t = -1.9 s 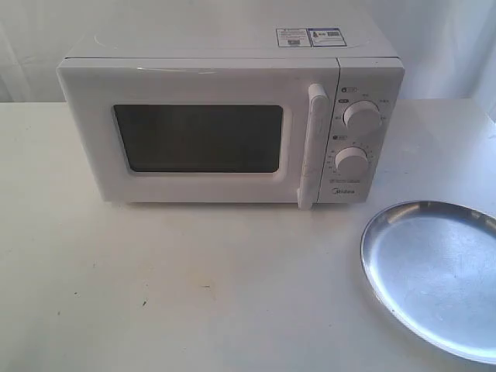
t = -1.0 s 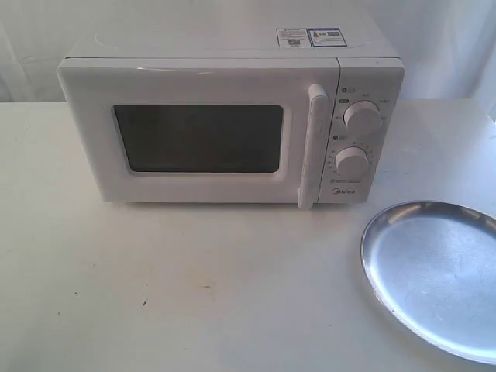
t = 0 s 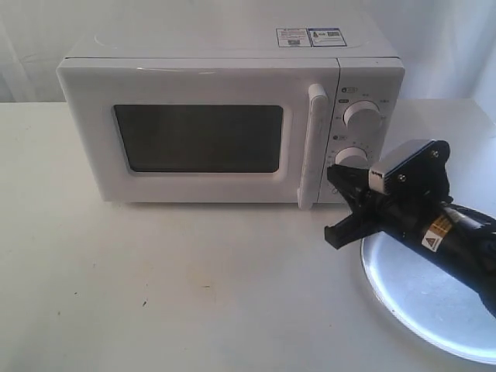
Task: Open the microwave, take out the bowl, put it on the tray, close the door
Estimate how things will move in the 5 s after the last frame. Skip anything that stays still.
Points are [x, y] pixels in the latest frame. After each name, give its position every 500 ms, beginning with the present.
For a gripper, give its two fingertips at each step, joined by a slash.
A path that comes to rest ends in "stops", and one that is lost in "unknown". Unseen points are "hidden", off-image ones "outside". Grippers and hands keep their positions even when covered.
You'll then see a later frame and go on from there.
robot's right gripper: [334, 168]/[335, 168] [304, 170]/[337, 144] [292, 180]/[304, 167] [291, 183]/[301, 169] [292, 184]/[302, 171] [297, 187]/[309, 173] [296, 182]/[308, 169] [287, 164]/[300, 151] [285, 160]/[301, 150] [290, 158]/[305, 150] [183, 198]/[183, 198]

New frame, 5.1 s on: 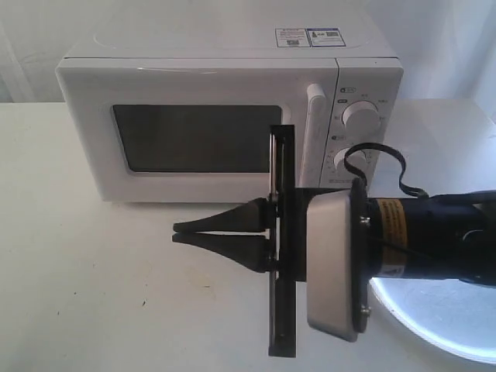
white microwave door: [200, 134] [200, 134] [200, 134] [200, 134] [199, 134] [196, 141] [193, 159] [183, 172] [136, 202] [55, 218] [39, 221]
robot's right gripper: [177, 228]/[177, 227] [251, 212]/[251, 211] [323, 165]/[323, 164] [340, 161]/[340, 160] [294, 166]/[308, 142] [284, 158]/[294, 144] [266, 210]/[271, 190] [267, 226]/[272, 204] [258, 238]/[258, 226] [288, 123]/[291, 117] [204, 173]/[221, 142]

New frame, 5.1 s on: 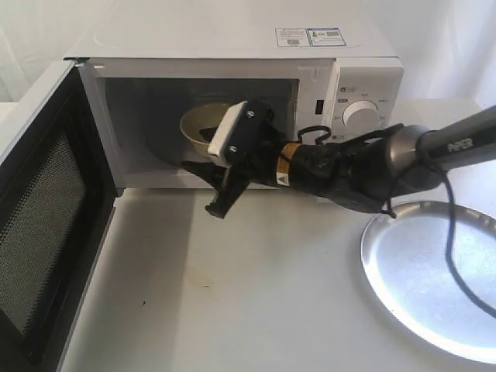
white microwave door: [39, 221] [39, 221] [39, 221] [39, 221] [39, 221] [39, 221] [39, 221] [103, 199] [190, 164] [200, 134] [200, 134]
cream ceramic bowl: [218, 129] [225, 117] [213, 122] hidden [441, 237] [451, 243] [451, 243] hidden hidden hidden [451, 243]
robot's right gripper: [192, 160]/[209, 130] [204, 154]/[218, 131] [171, 163]/[172, 160] [360, 235]/[362, 229] [388, 232]/[391, 223] [356, 207]/[367, 184] outside outside [87, 34]/[87, 34] [216, 105]/[216, 105] [242, 110]/[242, 110]

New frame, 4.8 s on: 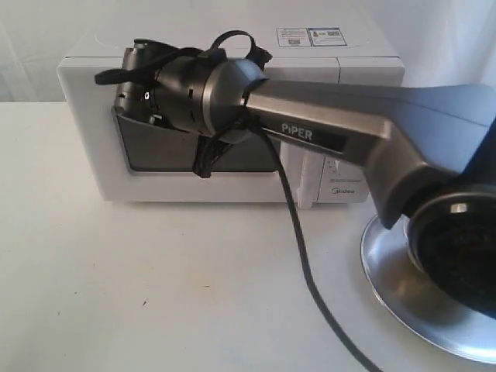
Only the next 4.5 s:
robot's right gripper: [262, 113]/[262, 113] outside outside outside outside outside outside outside stops

